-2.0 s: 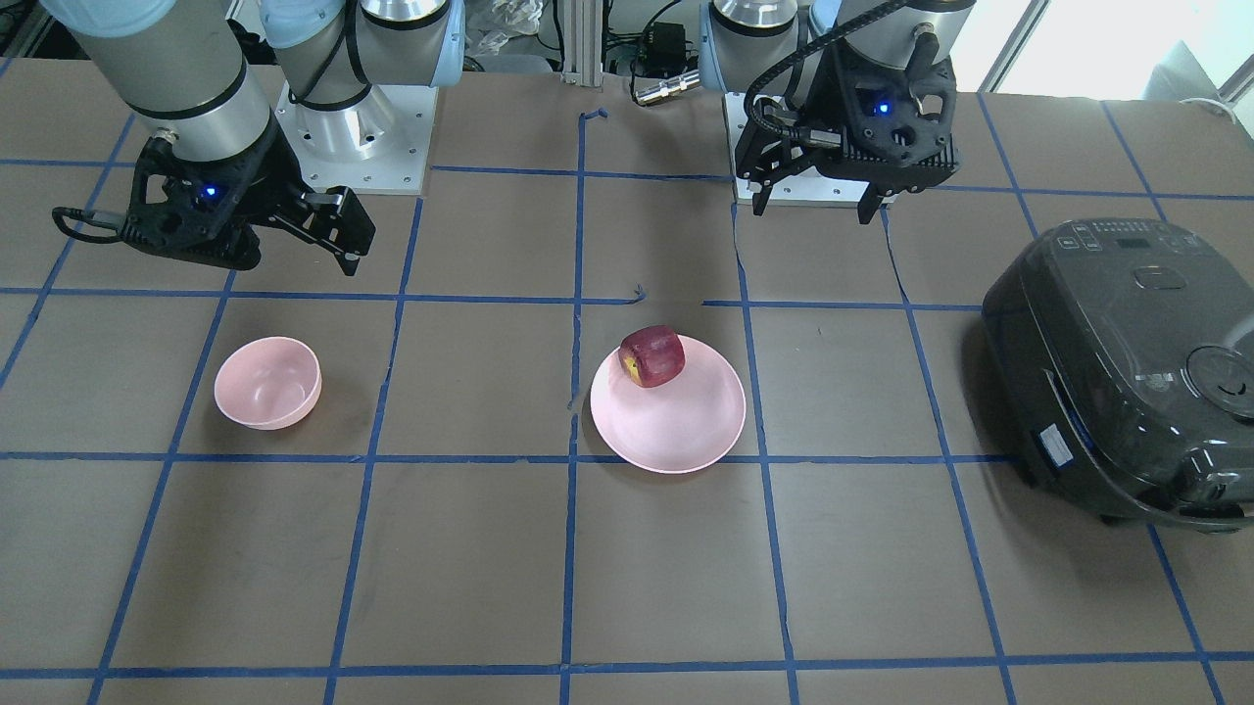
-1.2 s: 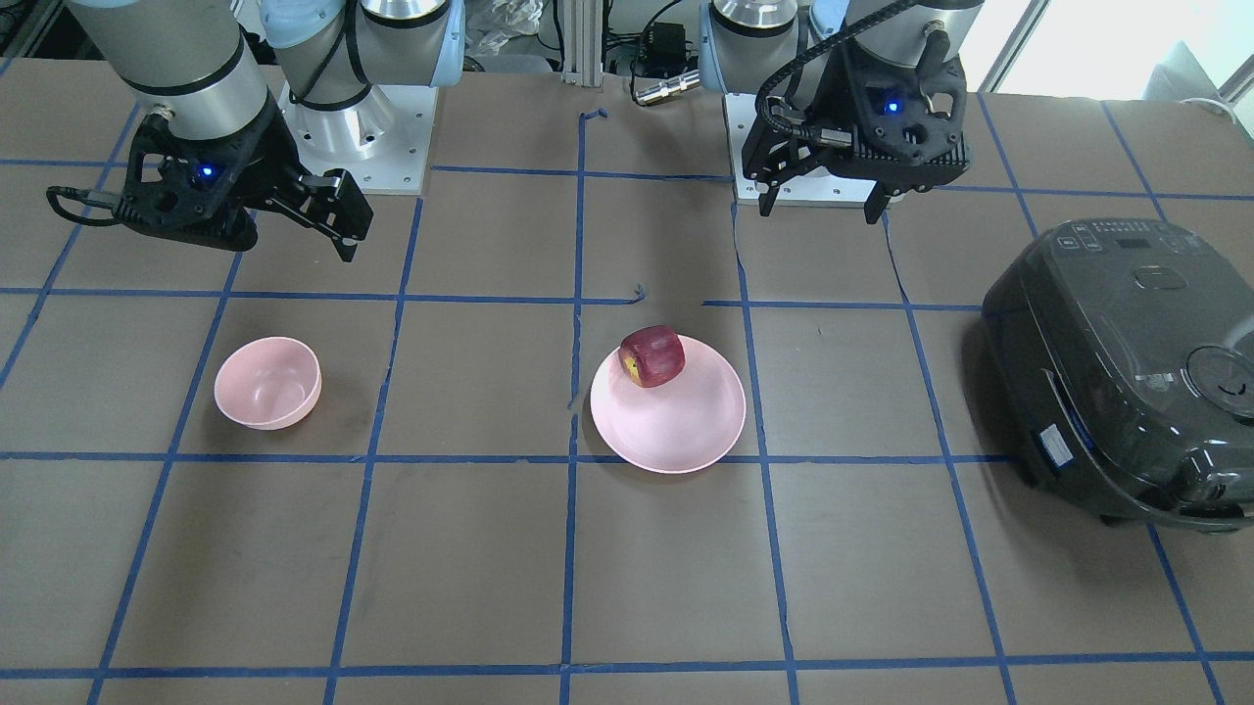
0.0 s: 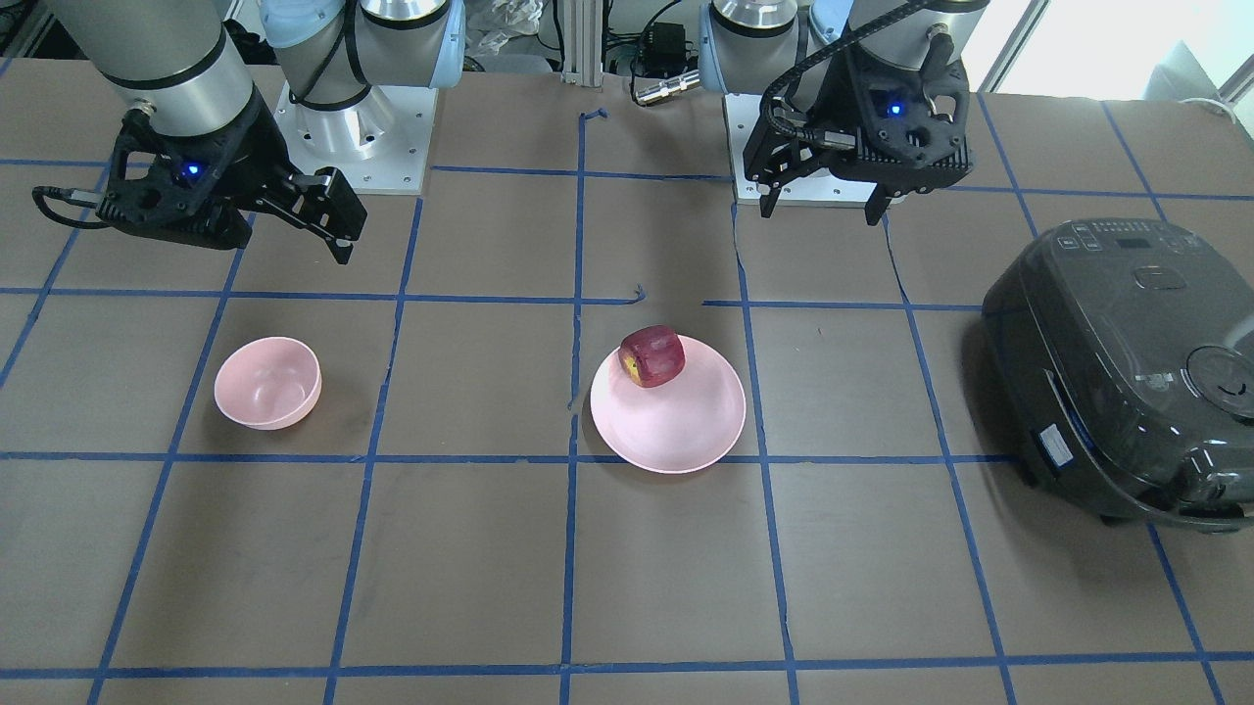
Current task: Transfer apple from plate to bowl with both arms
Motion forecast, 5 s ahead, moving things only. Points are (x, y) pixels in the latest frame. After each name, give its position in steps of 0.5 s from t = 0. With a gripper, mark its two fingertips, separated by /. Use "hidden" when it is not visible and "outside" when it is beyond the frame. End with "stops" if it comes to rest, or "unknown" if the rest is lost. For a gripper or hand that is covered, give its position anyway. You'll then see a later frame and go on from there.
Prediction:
robot's left gripper: (863, 219)/(767, 213) (864, 220)/(768, 214) (865, 220)/(770, 215) (865, 220)/(770, 215) (865, 220)/(770, 215) (866, 220)/(770, 214) (866, 219)/(770, 214) (855, 226)/(762, 224) (770, 261)/(692, 280) (704, 299)/(641, 325) (688, 331)/(630, 355)
robot's right gripper: (343, 256)/(251, 242) (347, 255)/(255, 242) (348, 254)/(257, 241) (354, 253)/(263, 242) (354, 254)/(263, 243) (356, 252)/(266, 242) (357, 255)/(267, 245) (337, 264)/(246, 250) (212, 318)/(134, 291) (214, 371)/(147, 348) (253, 389)/(192, 370)

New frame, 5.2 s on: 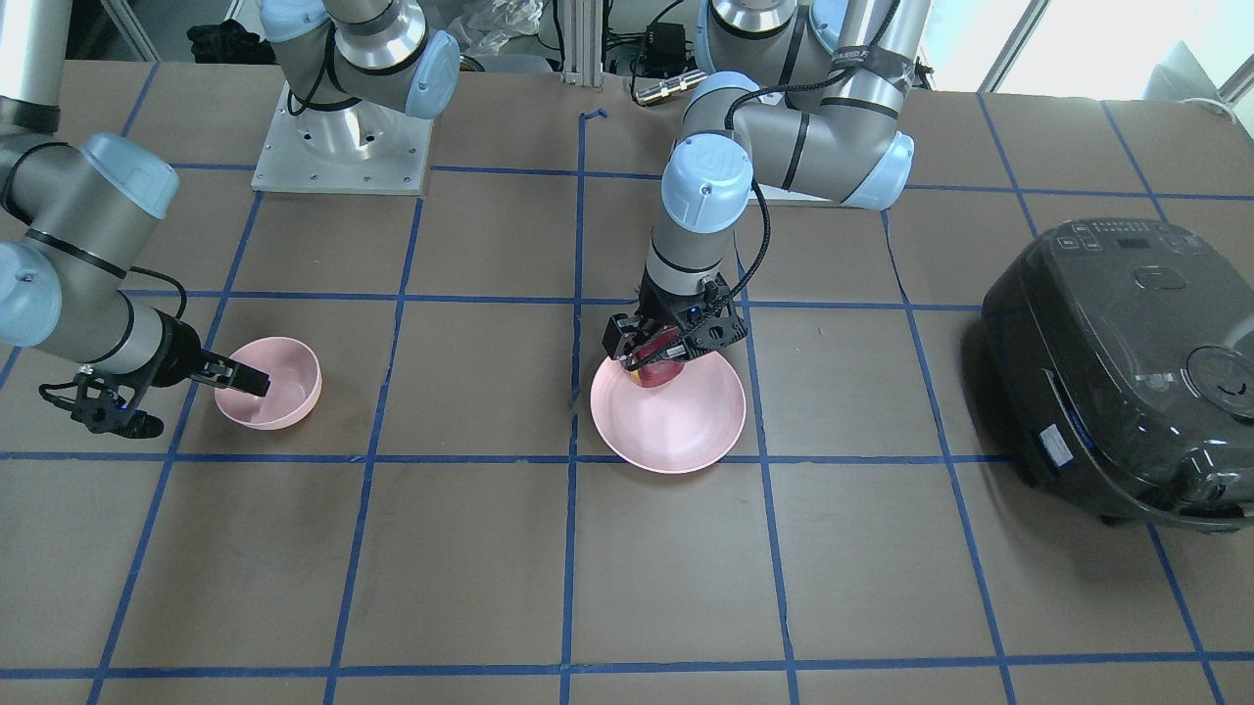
red apple: (656, 358) (656, 360) (663, 369) (672, 378) (671, 384) (642, 375) (587, 365) (532, 356) (501, 354) stops
small pink bowl: (266, 382) (266, 382) (336, 372) (418, 361) (482, 354) stops
robot's left gripper: (683, 339)/(626, 363) (678, 349)/(624, 371) (675, 368)/(629, 382) (697, 380)/(642, 384) (703, 383)/(645, 386) (668, 364)/(615, 381) (583, 330)/(540, 360) (524, 326)/(484, 357) (519, 339)/(480, 369) (527, 336)/(472, 373) (560, 327)/(492, 358)
robot's right gripper: (264, 388)/(205, 370) (260, 384)/(230, 375) (248, 380)/(244, 379) (367, 375)/(363, 375) (449, 357)/(445, 358) (454, 361)/(438, 364) (387, 373)/(317, 378) (289, 371)/(216, 365) (267, 372)/(192, 364) (248, 373)/(170, 365) (230, 355)/(147, 346)

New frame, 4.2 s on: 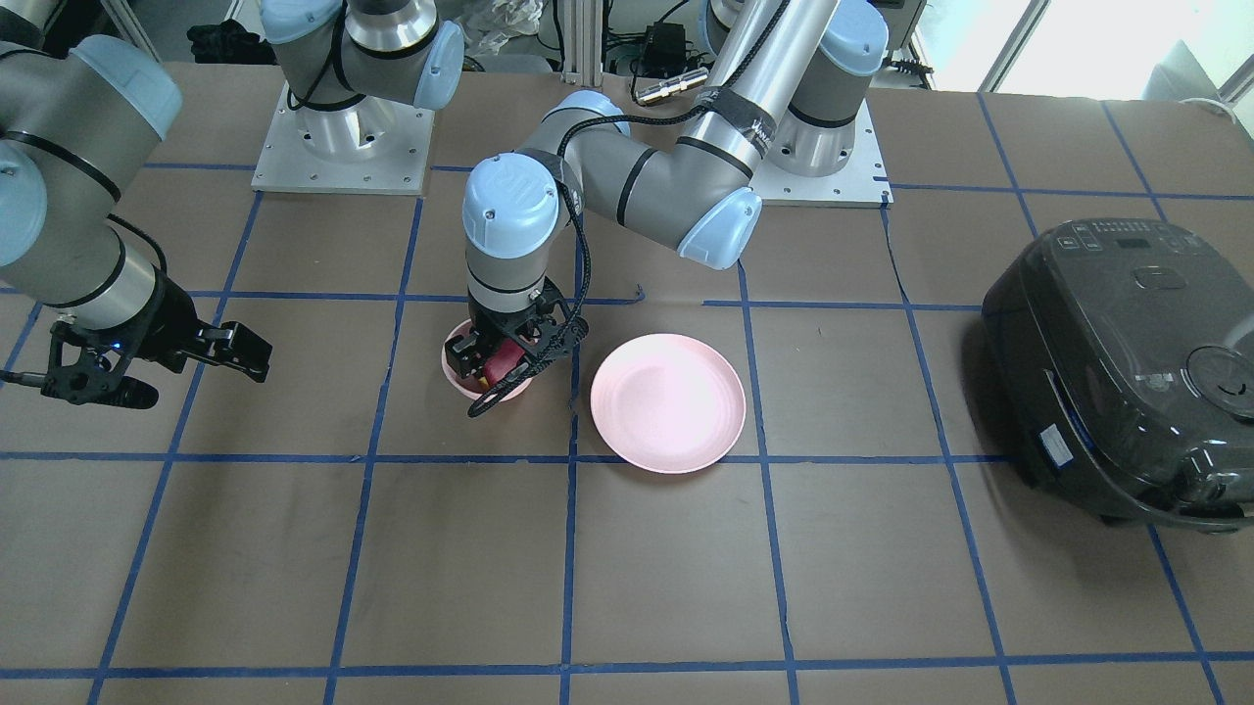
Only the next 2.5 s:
robot's left gripper: (521, 339)/(478, 372) (530, 337)/(471, 371) (593, 313)/(518, 338) (707, 270)/(611, 270) (818, 256)/(719, 252) (860, 238)/(763, 238)
robot's right gripper: (262, 374)/(186, 365) (242, 371)/(163, 363) (221, 333)/(134, 323) (291, 289)/(197, 278) (330, 271)/(234, 262) (328, 247)/(229, 245)

